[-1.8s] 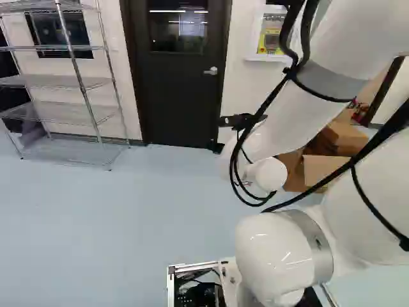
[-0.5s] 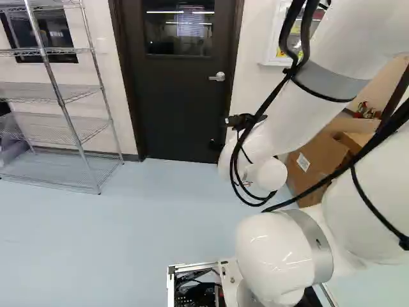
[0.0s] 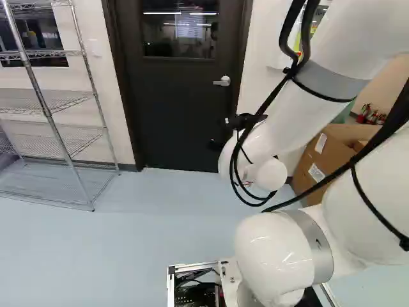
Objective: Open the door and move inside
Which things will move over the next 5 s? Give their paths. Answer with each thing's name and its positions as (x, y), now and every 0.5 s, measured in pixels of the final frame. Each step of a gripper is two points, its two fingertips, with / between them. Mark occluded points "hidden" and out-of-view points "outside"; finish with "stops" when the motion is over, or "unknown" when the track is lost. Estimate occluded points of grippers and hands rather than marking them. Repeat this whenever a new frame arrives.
dark door with window and lever handle: (180, 79) (181, 83) (176, 87) (161, 93) (158, 96) stops
robot's right gripper: (212, 139)/(239, 138) (212, 139)/(239, 138) (212, 139)/(239, 138) (212, 139)/(239, 138) (211, 139)/(239, 137) (208, 130)/(235, 129) (203, 118)/(229, 117) (201, 109)/(227, 107) (200, 101)/(227, 100) (200, 92)/(227, 92) (197, 90)/(224, 90)

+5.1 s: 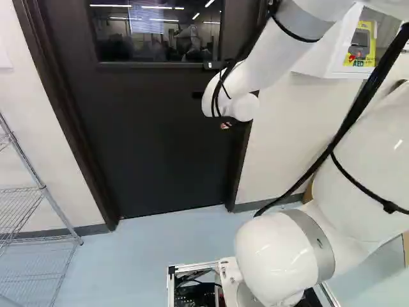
robot's right gripper: (196, 91)/(222, 90) (192, 89)/(217, 89) (192, 96)/(216, 95) (193, 104)/(217, 103) (193, 111)/(216, 110) (193, 114)/(217, 112) (195, 109)/(220, 107) (195, 101)/(221, 100) (197, 94)/(224, 93) (202, 85)/(228, 85) (203, 88)/(228, 88)

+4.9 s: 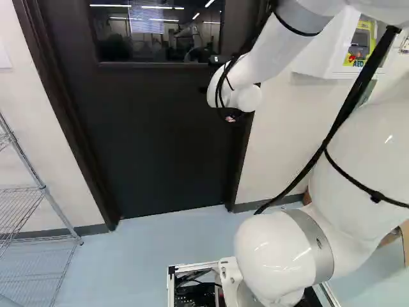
dark door with window and lever handle: (158, 97) (158, 97) (158, 97) (158, 96) (157, 96) (157, 95) (155, 95) (154, 94) (153, 94) (152, 93) (150, 92)
robot's right gripper: (203, 86)/(229, 86) (203, 94)/(228, 93) (203, 101)/(227, 100) (202, 107)/(226, 107) (203, 110)/(226, 110) (206, 107)/(229, 109) (206, 105)/(227, 107) (205, 102)/(225, 105) (203, 100)/(223, 103) (191, 100)/(211, 100) (185, 99)/(204, 97)

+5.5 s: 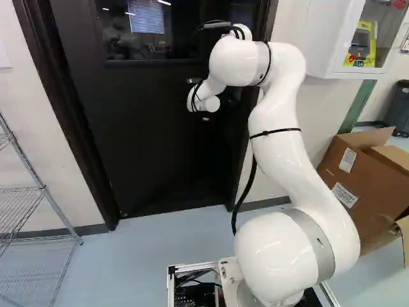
robot's right gripper: (185, 99)/(204, 97) (185, 101)/(204, 99) (176, 104)/(195, 99) (168, 104)/(186, 97) (168, 102)/(186, 96) (170, 104)/(189, 98) (171, 106)/(190, 100) (173, 108)/(194, 103) (179, 109)/(201, 106) (183, 112)/(206, 109) (186, 116)/(210, 113)

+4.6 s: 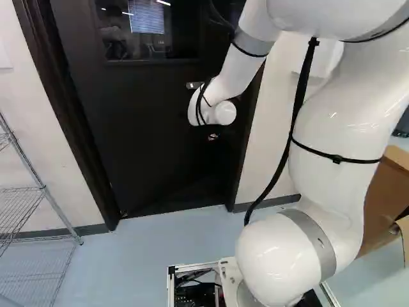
dark door with window and lever handle: (148, 91) (148, 91) (148, 91) (148, 91) (148, 91) (150, 93) (154, 96) (158, 100) (161, 104) (165, 107) (168, 111)
robot's right gripper: (183, 113)/(206, 110) (187, 116)/(211, 114) (192, 120)/(218, 117) (198, 123)/(224, 121) stops

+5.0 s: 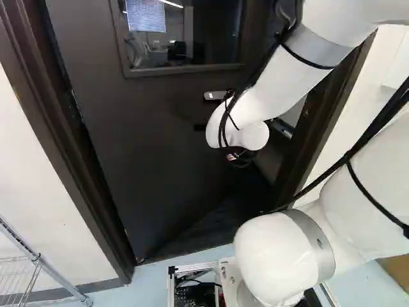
dark door with window and lever handle: (168, 111) (168, 111) (166, 110) (162, 109) (157, 108) (152, 106) (148, 105) (146, 105) (143, 104) (140, 103) (137, 102)
robot's right gripper: (198, 123)/(224, 121) (196, 122)/(222, 119) (193, 120)/(218, 117) (191, 117)/(216, 116) (189, 113)/(213, 114) (187, 111)/(211, 113) (184, 110)/(207, 113) (179, 109)/(202, 112) (174, 109)/(197, 111) (171, 107)/(193, 110) (166, 106)/(189, 109)

